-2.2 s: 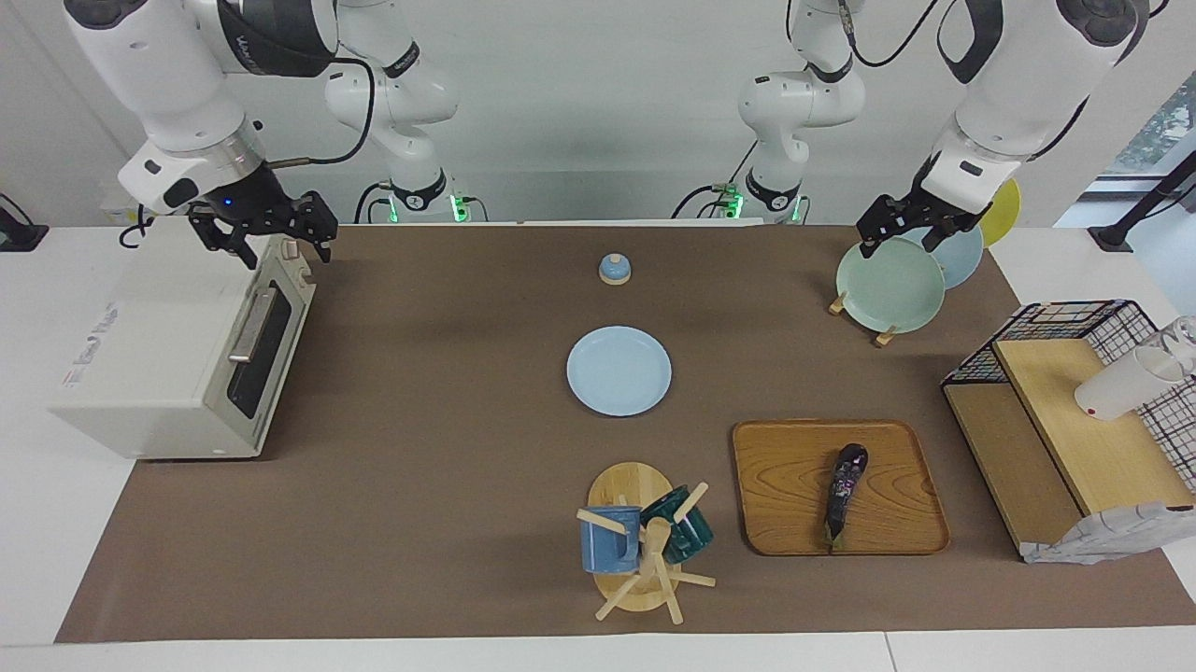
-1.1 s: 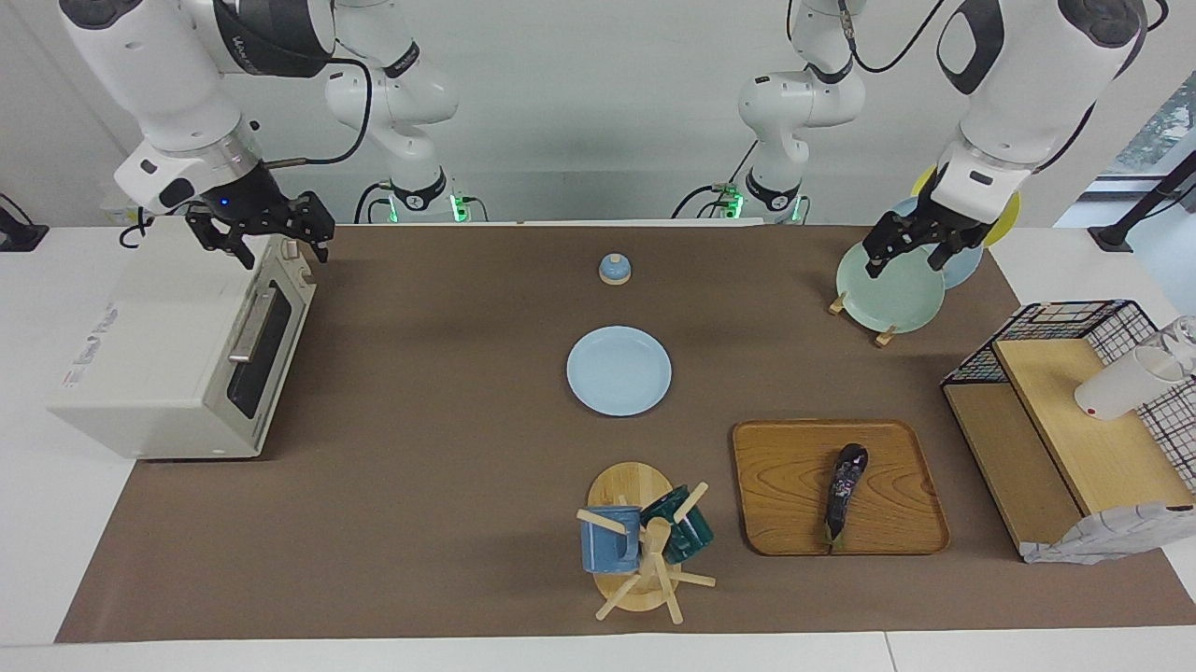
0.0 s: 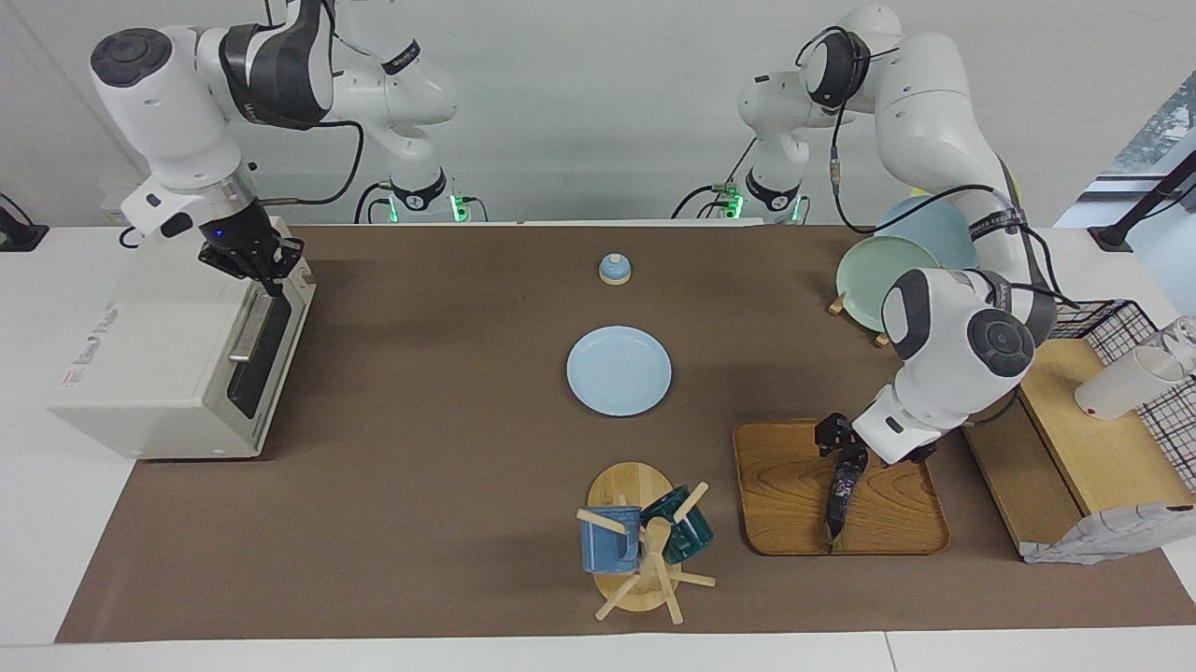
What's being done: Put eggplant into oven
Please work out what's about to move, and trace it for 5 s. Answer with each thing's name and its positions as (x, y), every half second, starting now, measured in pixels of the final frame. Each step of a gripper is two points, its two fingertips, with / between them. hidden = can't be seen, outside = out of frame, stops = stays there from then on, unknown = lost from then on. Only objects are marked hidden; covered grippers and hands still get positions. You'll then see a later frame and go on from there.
dark purple eggplant: (843, 491) (843, 491) (843, 491) (838, 494) (838, 464) (839, 424) (742, 384) (649, 359) (624, 363) stops
oven door with glass window: (262, 349) (262, 349) (262, 349) (262, 349) (262, 350) (263, 351) (282, 358) (301, 366) (314, 371) (321, 374) (324, 377)
robot's left gripper: (828, 451)/(884, 460) (822, 466)/(878, 479) (818, 469)/(873, 483) (821, 474)/(852, 483) (827, 471)/(851, 478) (824, 401)/(850, 404) (711, 356)/(736, 356) (621, 343)/(642, 344) (604, 352)/(624, 352) (606, 361)/(627, 361) (627, 362)/(677, 362)
robot's right gripper: (275, 292)/(276, 292) (263, 300)/(263, 300) (263, 306)/(263, 306) (260, 309)/(261, 309) (258, 309)/(259, 309) (263, 311)/(264, 311) (319, 336)/(319, 336) (358, 368)/(358, 368) (369, 376)/(369, 376) (377, 384)/(378, 384) (389, 384)/(389, 384)

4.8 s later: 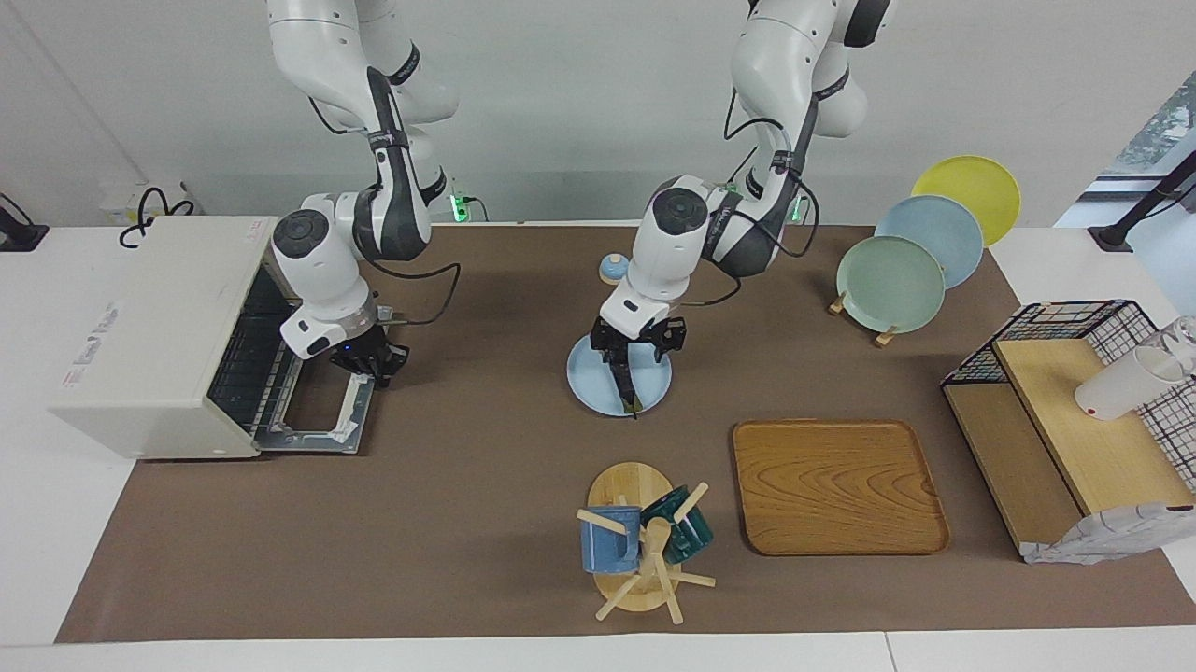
dark purple eggplant: (622, 368) (622, 368) (622, 368) (622, 368) (622, 368) (622, 368) (613, 355) (581, 346) (491, 349) (372, 350) (285, 354)
light blue plate: (619, 370) (619, 370) (619, 370) (619, 370) (619, 370) (619, 370) (613, 364) (581, 354) (493, 352) (376, 347) (289, 348)
robot's left gripper: (605, 363)/(650, 362) (691, 358)/(745, 357) (805, 335)/(864, 332) (842, 292)/(901, 289) (842, 273)/(900, 270) (845, 259)/(905, 256) (842, 251)/(901, 248) (843, 248)/(902, 244) stops
robot's right gripper: (383, 384)/(384, 384) (438, 381)/(440, 381) (563, 343)/(575, 342) (673, 354)/(684, 353) (662, 365)/(674, 363) (655, 361)/(671, 357) (659, 355)/(661, 354) (628, 347)/(629, 347) (561, 347)/(563, 347) (432, 350)/(433, 350) (344, 348)/(345, 348)

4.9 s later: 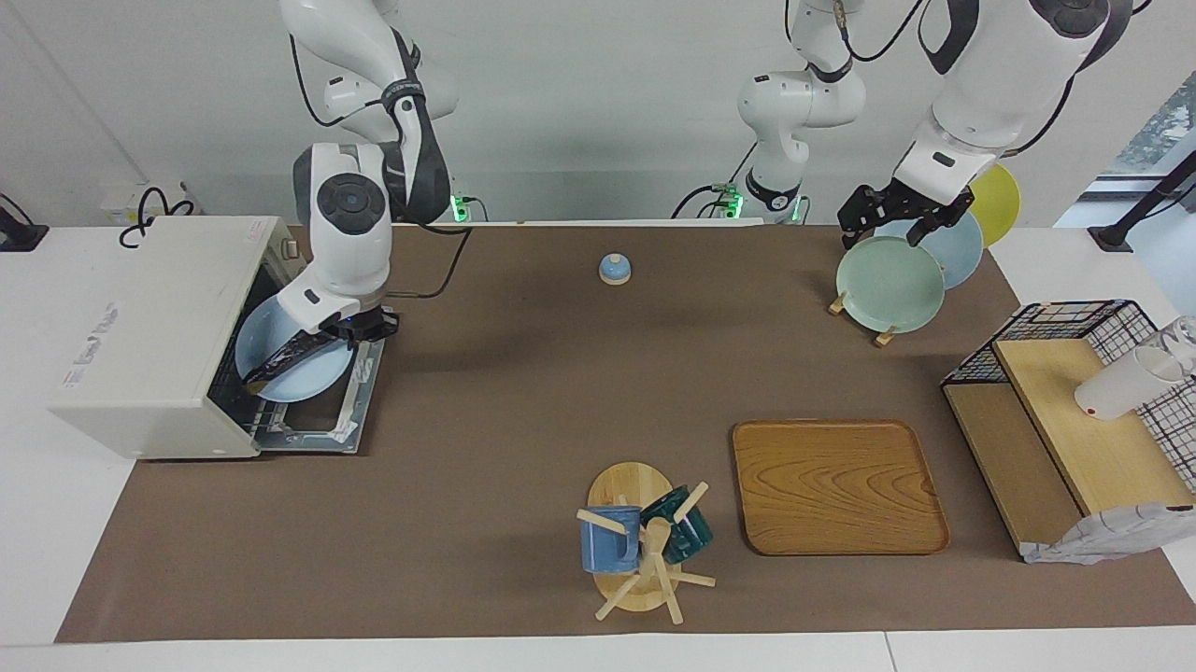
dark purple eggplant: (290, 353) (263, 356) stops
light blue plate: (293, 347) (271, 353) stops
robot's right gripper: (355, 348)/(356, 348) (320, 354)/(322, 354) (323, 350)/(324, 350) (313, 348)/(315, 348) (307, 346)/(320, 347) (328, 343)/(337, 343) (376, 376)/(377, 376) (398, 392)/(399, 392) (400, 391)/(400, 391) (380, 393)/(380, 393) (375, 389)/(375, 389)

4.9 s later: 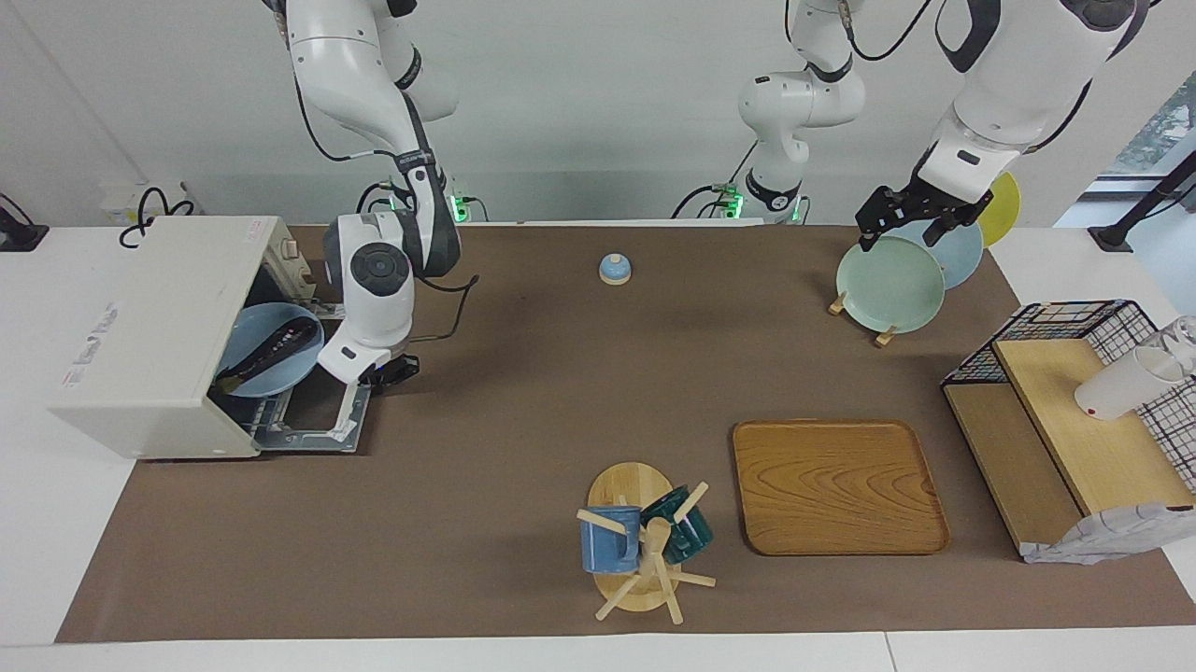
light blue plate: (269, 349) (250, 345) (239, 345) (228, 344) stops
oven door with glass window: (323, 375) (305, 367) (288, 360) (270, 353) stops
robot's right gripper: (376, 392)/(377, 392) (350, 368)/(350, 368) (259, 337)/(260, 336) (249, 333)/(250, 333) (253, 302)/(254, 302) (284, 290)/(300, 288) (244, 279)/(312, 274) (243, 279)/(312, 274) (234, 274)/(303, 270) (231, 272)/(300, 269) (227, 262)/(297, 259)

